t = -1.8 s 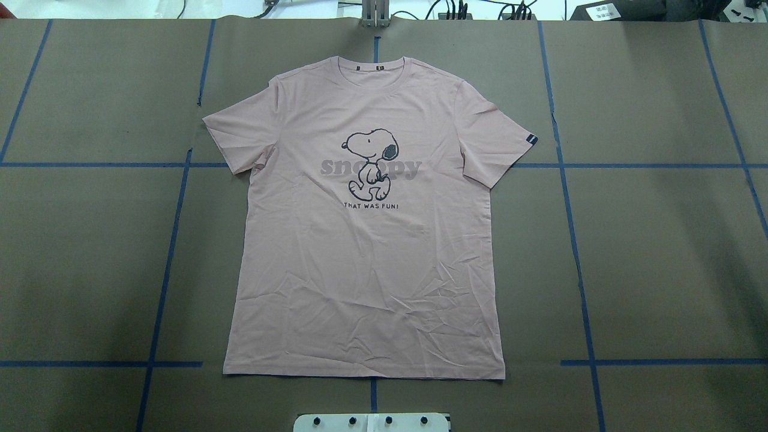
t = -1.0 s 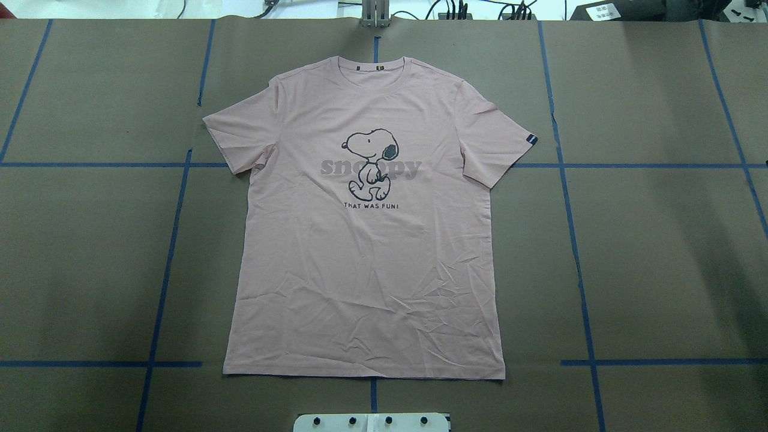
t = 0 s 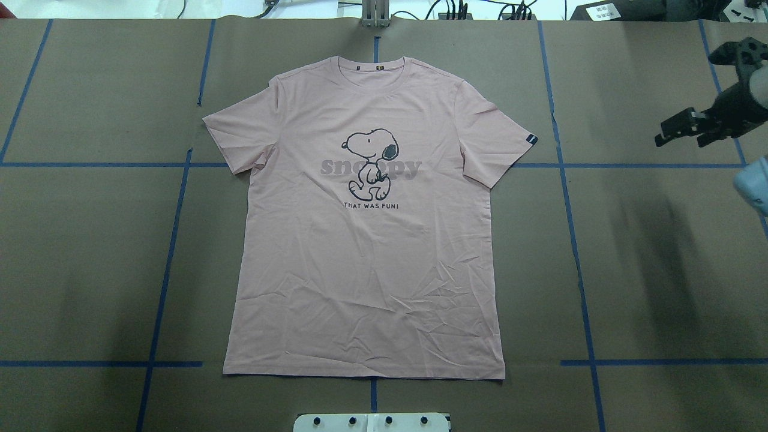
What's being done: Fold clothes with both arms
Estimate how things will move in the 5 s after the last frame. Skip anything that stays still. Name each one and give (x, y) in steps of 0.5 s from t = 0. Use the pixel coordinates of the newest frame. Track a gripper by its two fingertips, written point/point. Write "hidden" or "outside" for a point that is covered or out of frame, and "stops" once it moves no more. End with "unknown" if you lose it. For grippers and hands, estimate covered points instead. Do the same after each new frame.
robot's left gripper: outside outside outside outside outside outside outside outside outside outside (26, 104)/(66, 108)
robot's right gripper: (656, 143)/(696, 143) (542, 121)/(581, 127) (517, 127)/(550, 136) (519, 133)/(545, 140) (525, 135)/(540, 139) (516, 128)/(520, 129) (488, 117)/(489, 117) (460, 112)/(461, 112) (440, 120)/(451, 124) (420, 101)/(460, 113) (489, 96)/(529, 112)

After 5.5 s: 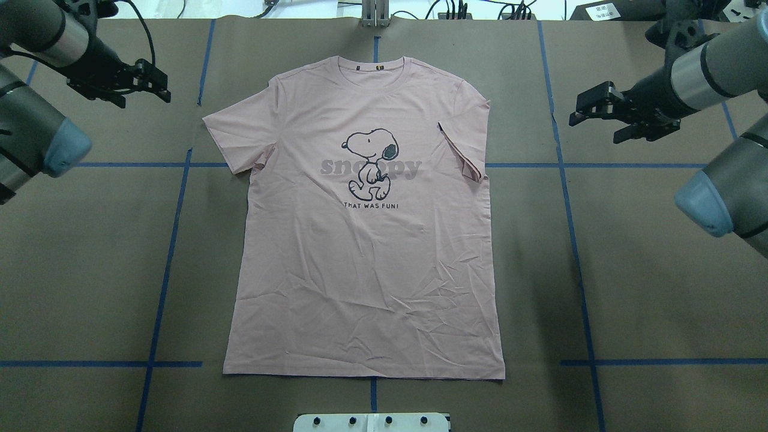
robot's left gripper: (129, 106)/(171, 102) (180, 112)/(216, 108) (191, 112)/(222, 110) (195, 114)/(220, 113) (197, 117)/(220, 116) (202, 121)/(221, 120) (216, 120)/(217, 120) (253, 115)/(254, 115) (301, 114)/(301, 114) (305, 108)/(308, 108) (302, 133)/(332, 125)
robot's right gripper: (572, 123)/(612, 139) (598, 138)/(639, 154) (602, 139)/(644, 155) (603, 138)/(645, 154) (604, 136)/(645, 152) (604, 135)/(645, 151) (605, 134)/(646, 151) (605, 134)/(646, 150) (606, 134)/(647, 151) (604, 132)/(645, 149) (576, 135)/(616, 157)

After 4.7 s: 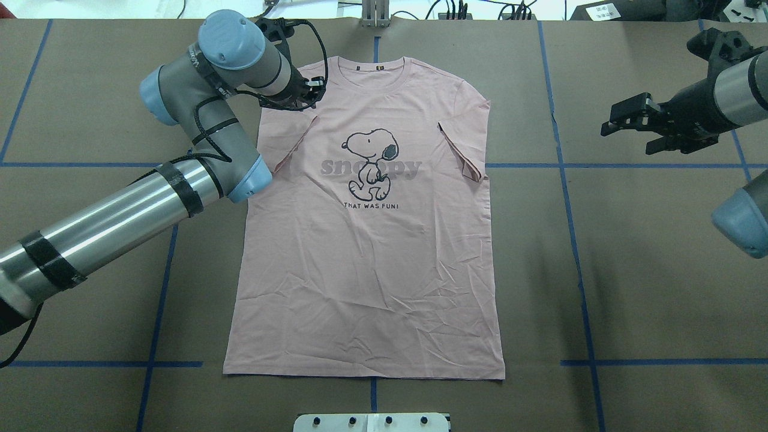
robot's left gripper: (305, 109)/(315, 107) (302, 148)/(332, 139) (285, 188)/(317, 179) (280, 199)/(313, 189) (275, 196)/(313, 184) (274, 197)/(313, 185) (274, 198)/(313, 184) (273, 199)/(312, 185) (272, 199)/(312, 185) (263, 211)/(302, 192) (256, 300)/(298, 280)
robot's right gripper: (603, 132)/(644, 149) (549, 150)/(588, 175) (486, 231)/(523, 258) (471, 291)/(506, 320) (472, 328)/(503, 355) (476, 340)/(508, 368) (480, 349)/(511, 377) (482, 363)/(511, 386) (497, 373)/(504, 379) (501, 378)/(502, 378) (496, 378)/(497, 378)

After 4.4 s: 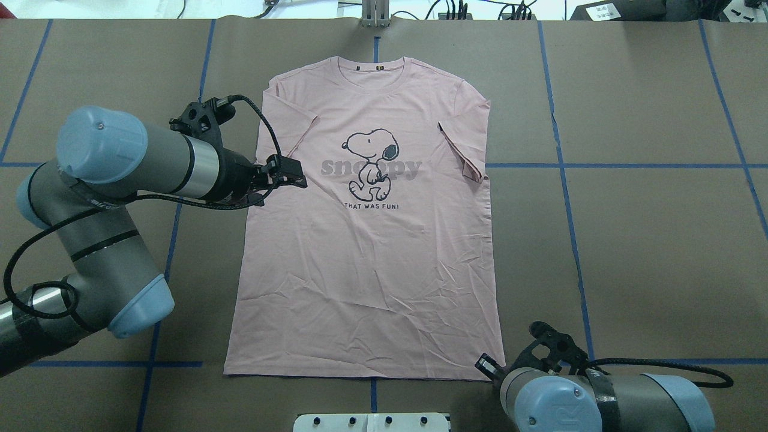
pink Snoopy T-shirt: (368, 223) (368, 223) (368, 223) (368, 223) (368, 223) (368, 223) (368, 223) (368, 223) (369, 238) (370, 248) (370, 217)
robot's left gripper: (266, 201)/(306, 185) (259, 279)/(301, 258) (231, 340)/(273, 321) (211, 360)/(253, 341) (206, 363)/(246, 346) (211, 369)/(243, 356) (216, 375)/(242, 365) (231, 372)/(232, 372) (241, 397)/(241, 397) (243, 408)/(243, 408) (270, 286)/(271, 286)
robot's right gripper: (502, 377)/(502, 378) (497, 377)/(498, 378) (496, 379)/(496, 379) (495, 379)/(496, 379) (495, 379)/(496, 379) (496, 379)/(496, 379) (496, 379)/(497, 379) (497, 379)/(498, 379) (500, 387)/(500, 387) (507, 375)/(507, 375) (482, 276)/(482, 276)

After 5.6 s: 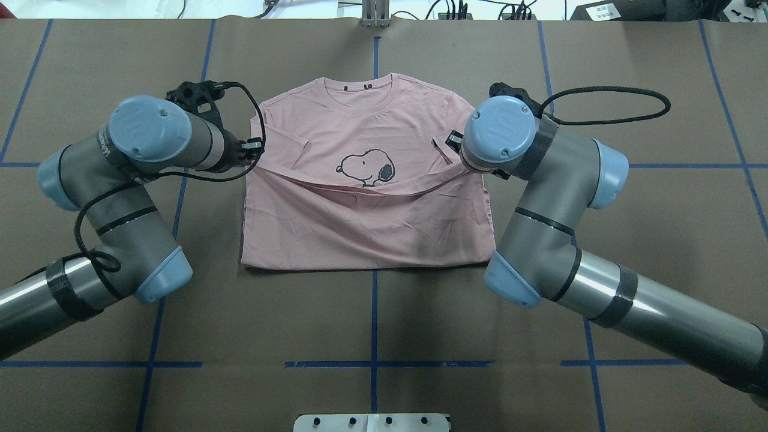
pink Snoopy T-shirt: (367, 179) (366, 172) (364, 165) (362, 159) stops
robot's left gripper: (249, 163)/(249, 163) (241, 125)/(241, 125) (250, 115)/(250, 115) (245, 106)/(245, 106) (239, 99)/(240, 99) (240, 102)/(242, 101) (234, 100)/(251, 95) (241, 100)/(261, 93) stops
robot's right gripper: (476, 163)/(476, 164) (477, 124)/(478, 124) (483, 115)/(483, 115) (479, 110)/(479, 110) (480, 105)/(480, 105) (477, 105)/(478, 106) (457, 93)/(477, 106) (484, 139)/(510, 156) (488, 183)/(515, 202) (481, 198)/(508, 218) (478, 203)/(504, 222)

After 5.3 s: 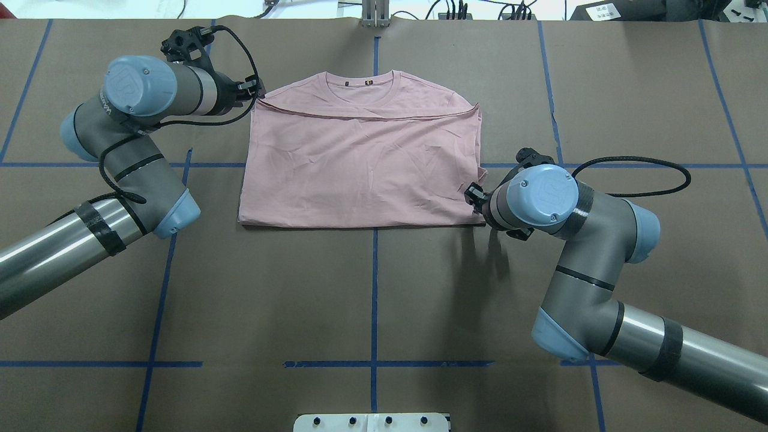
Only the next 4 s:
pink Snoopy T-shirt: (364, 156) (363, 156) (369, 160) (386, 175) (405, 195) (420, 212) (424, 220) (431, 239) (447, 274)
robot's left gripper: (243, 103)/(263, 95) (243, 103)/(264, 95) (240, 115)/(260, 107) (236, 125)/(257, 117) (239, 129)/(259, 121) (242, 129)/(262, 121) (243, 135)/(263, 127) (241, 145)/(263, 137) (242, 171)/(281, 155)
robot's right gripper: (478, 209)/(497, 223) (481, 218)/(482, 218) (488, 216)/(488, 216) (516, 233)/(516, 233) (536, 271)/(537, 272) (547, 293)/(547, 293) (550, 306)/(550, 306) (545, 339)/(546, 340) (541, 403)/(541, 403)

